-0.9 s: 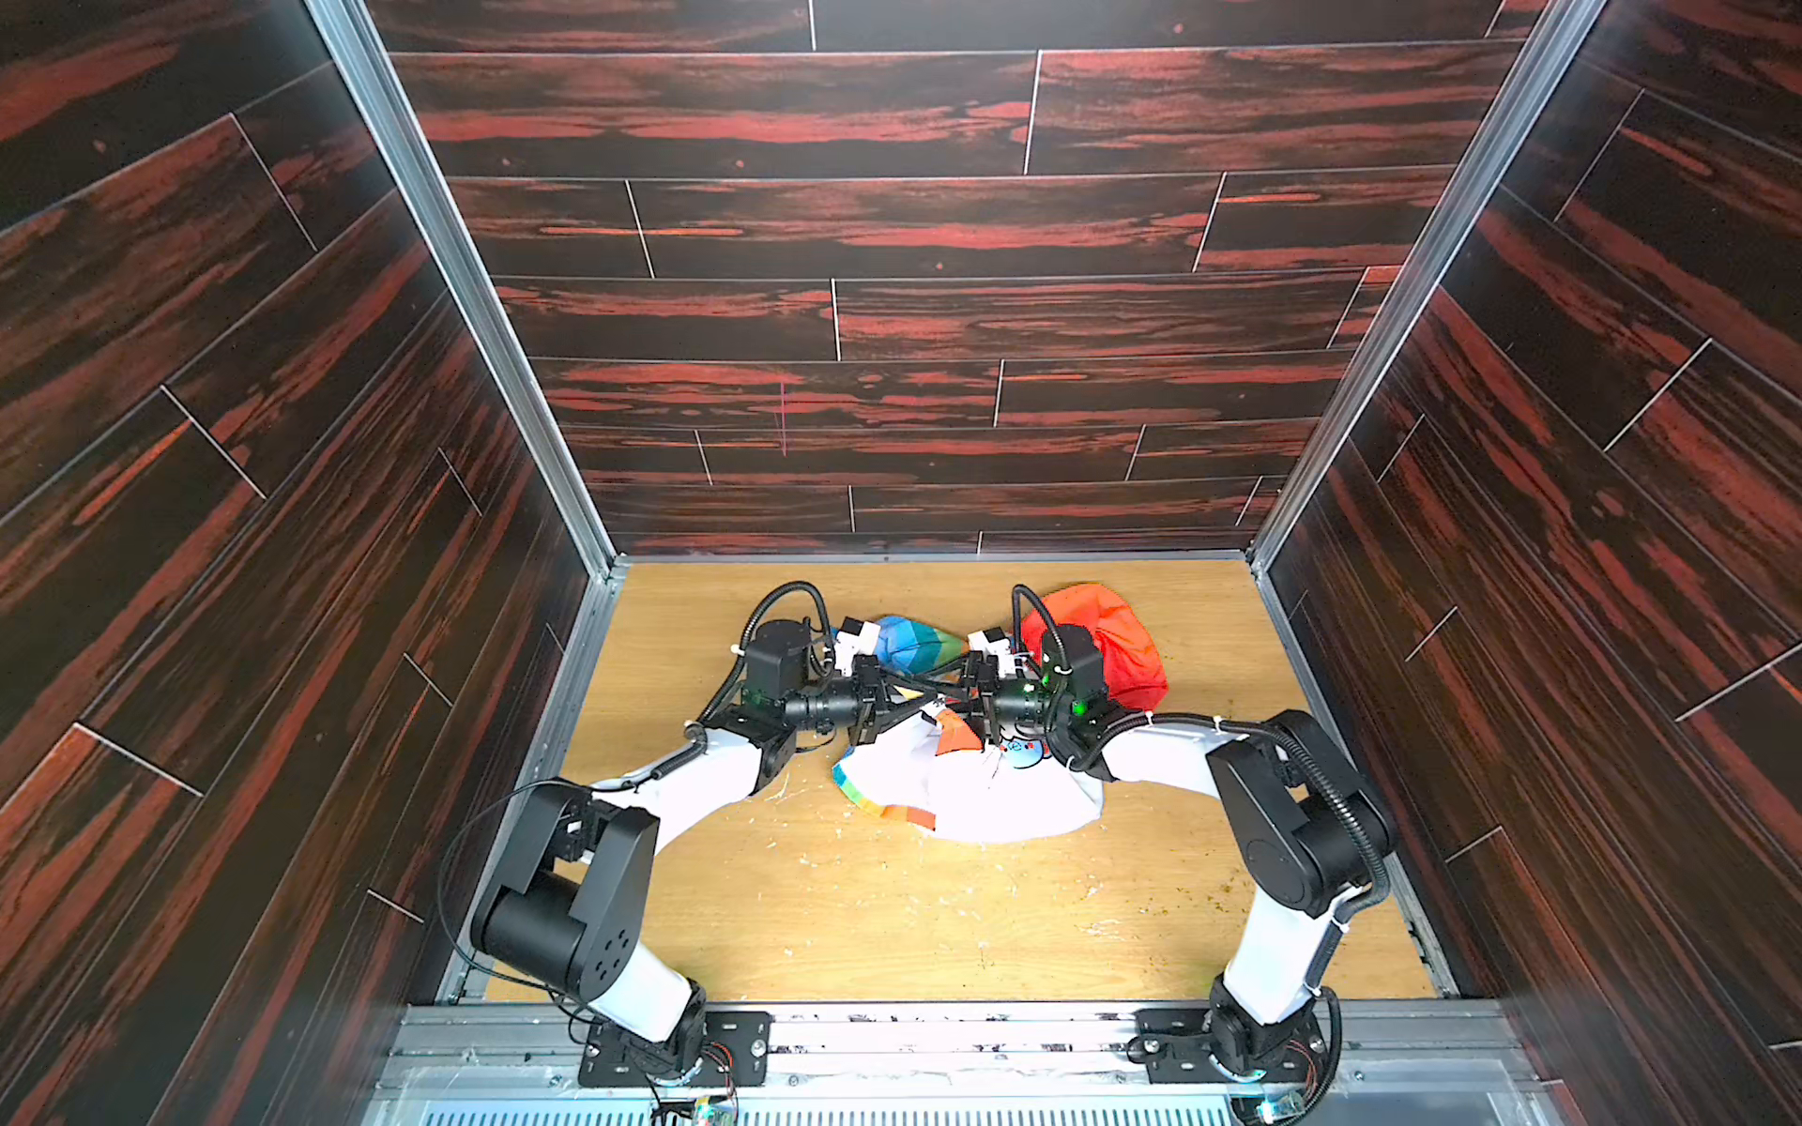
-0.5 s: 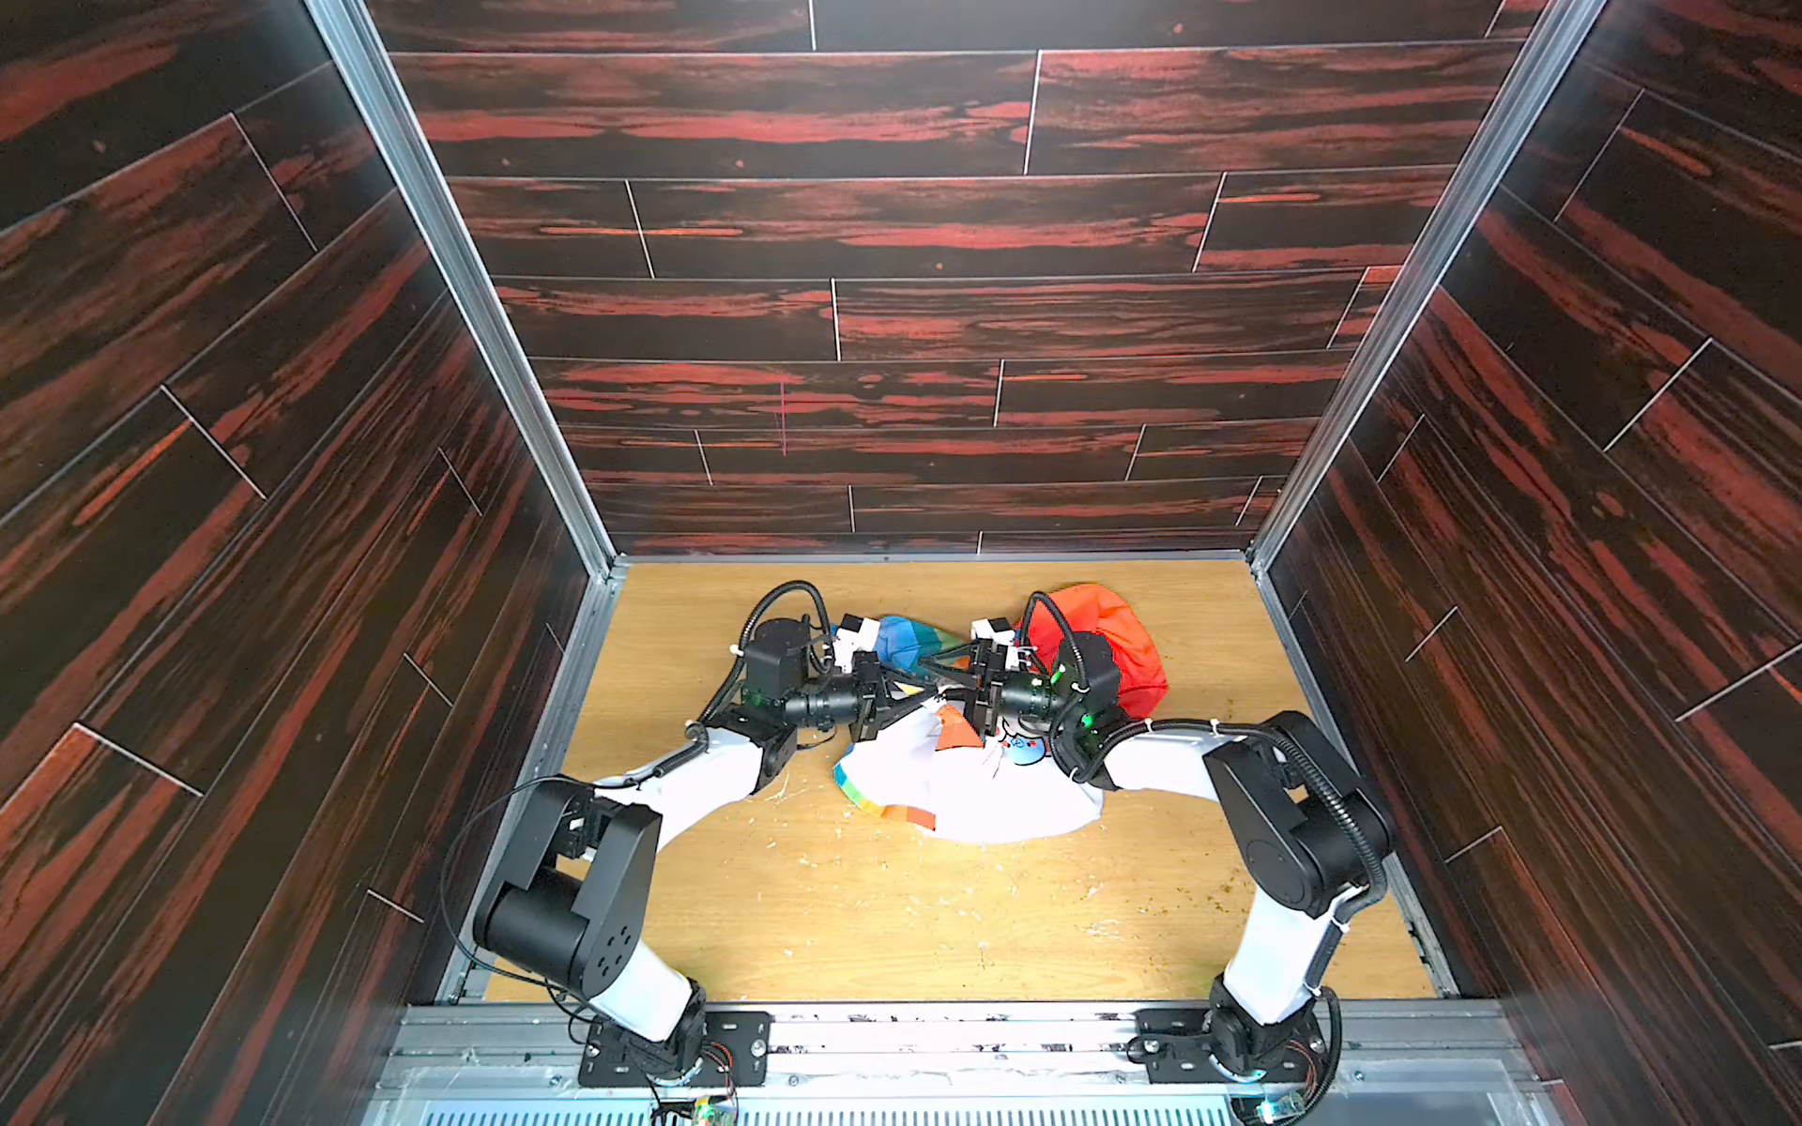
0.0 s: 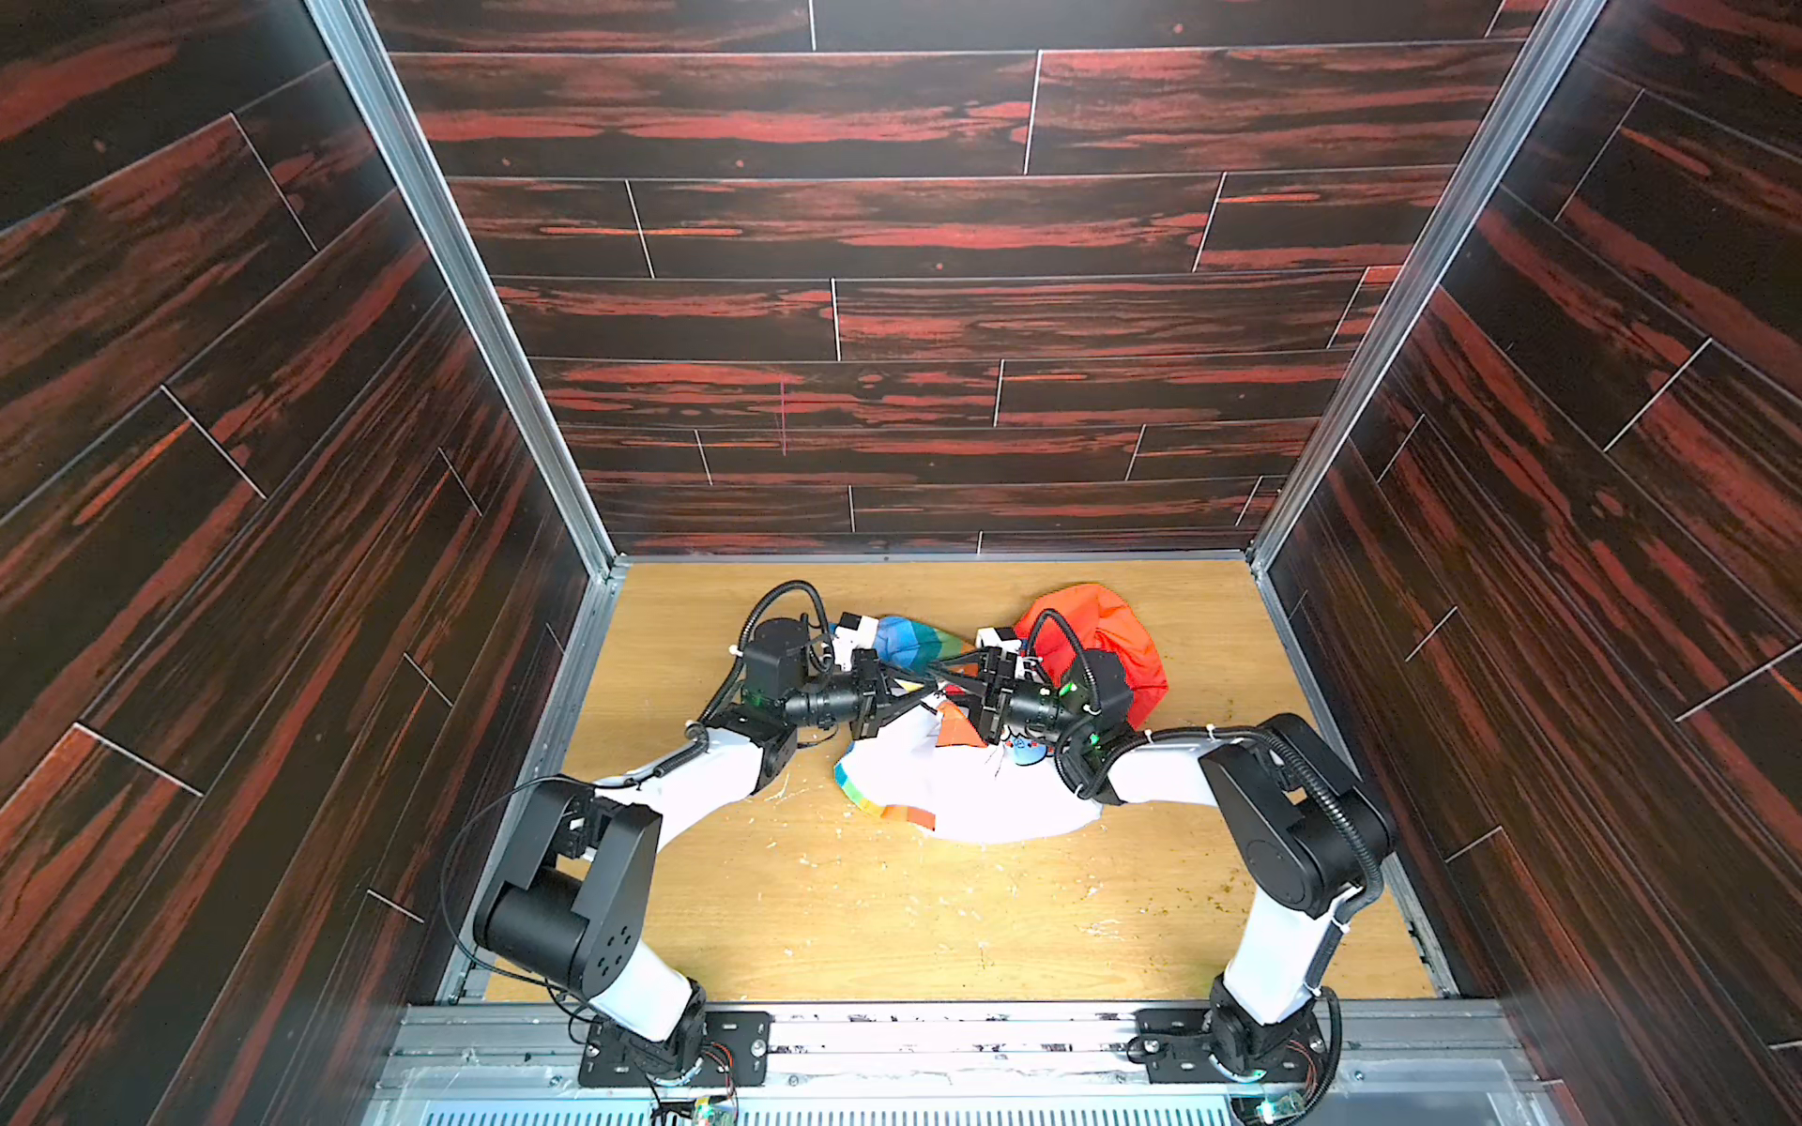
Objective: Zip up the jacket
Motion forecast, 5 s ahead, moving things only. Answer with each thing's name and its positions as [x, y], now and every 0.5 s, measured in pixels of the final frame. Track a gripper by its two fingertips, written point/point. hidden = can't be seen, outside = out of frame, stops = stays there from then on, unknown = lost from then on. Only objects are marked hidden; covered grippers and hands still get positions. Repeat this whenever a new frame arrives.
robot's left gripper: [934, 687]/[934, 686] [935, 682]/[935, 681] [934, 681]/[935, 681] [934, 684]/[934, 683] [932, 689]/[932, 689] [931, 689]/[932, 689] [930, 692]/[930, 691] [930, 692]/[930, 691] [927, 694]/[927, 693] [921, 700]/[921, 699] [918, 721]/[919, 720]
robot's right gripper: [927, 667]/[922, 700] [933, 666]/[926, 698] [939, 664]/[930, 691] [942, 677]/[937, 695] [948, 680]/[944, 691] [947, 684]/[946, 689] [948, 679]/[946, 686] [946, 684]/[944, 690] [941, 684]/[941, 684] [944, 695]/[945, 695] [947, 717]/[947, 718]

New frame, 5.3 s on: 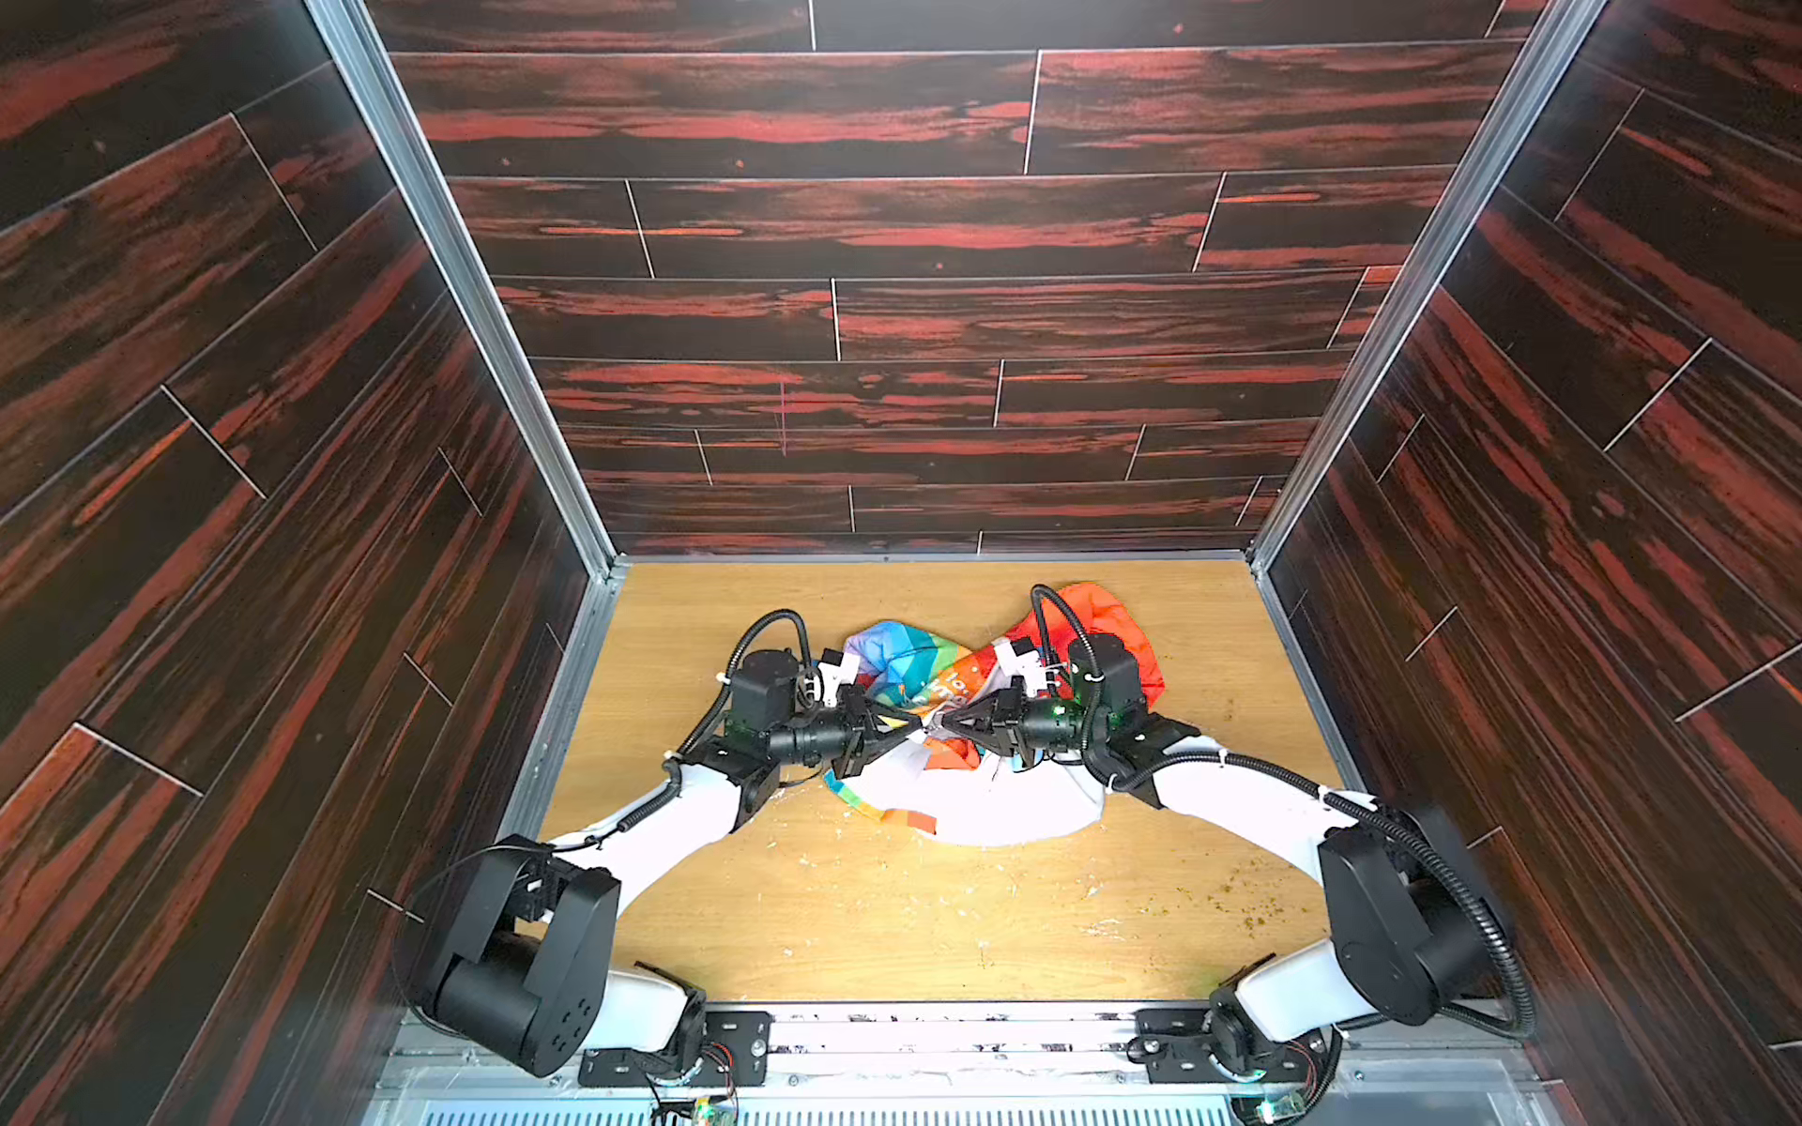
robot's left gripper: [917, 724]/[918, 723] [916, 725]/[916, 724] [913, 727]/[913, 726] [899, 719]/[899, 719] [894, 727]/[894, 726] [864, 724]/[864, 723] [840, 659]/[860, 640] [702, 665]/[763, 630] [616, 684]/[691, 647] [616, 760]/[683, 729] [635, 731]/[701, 706]
robot's right gripper: [947, 721]/[947, 721] [947, 723]/[947, 723] [948, 722]/[948, 722] [970, 693]/[971, 693] [1028, 662]/[1028, 662] [1091, 622]/[1091, 622] [1108, 593]/[1117, 609] [1199, 597]/[1246, 629] [1269, 613]/[1339, 655] [1218, 715]/[1288, 741] [1179, 698]/[1247, 713]

